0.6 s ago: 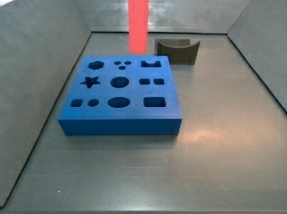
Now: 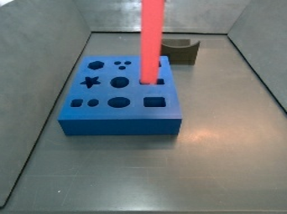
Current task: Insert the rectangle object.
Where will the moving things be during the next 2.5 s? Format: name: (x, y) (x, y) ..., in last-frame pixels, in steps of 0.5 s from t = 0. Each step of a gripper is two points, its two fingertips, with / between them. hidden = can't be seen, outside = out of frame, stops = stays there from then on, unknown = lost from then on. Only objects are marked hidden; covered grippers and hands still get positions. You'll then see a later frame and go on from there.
red rectangular peg: (151, 36) (155, 50) (153, 54) (154, 56) (162, 55) (160, 67)
robot gripper: outside (171, 33)/(145, 29) (167, 40)/(150, 34) (166, 46)/(155, 38) (171, 47)/(165, 38) (167, 60)/(163, 50)

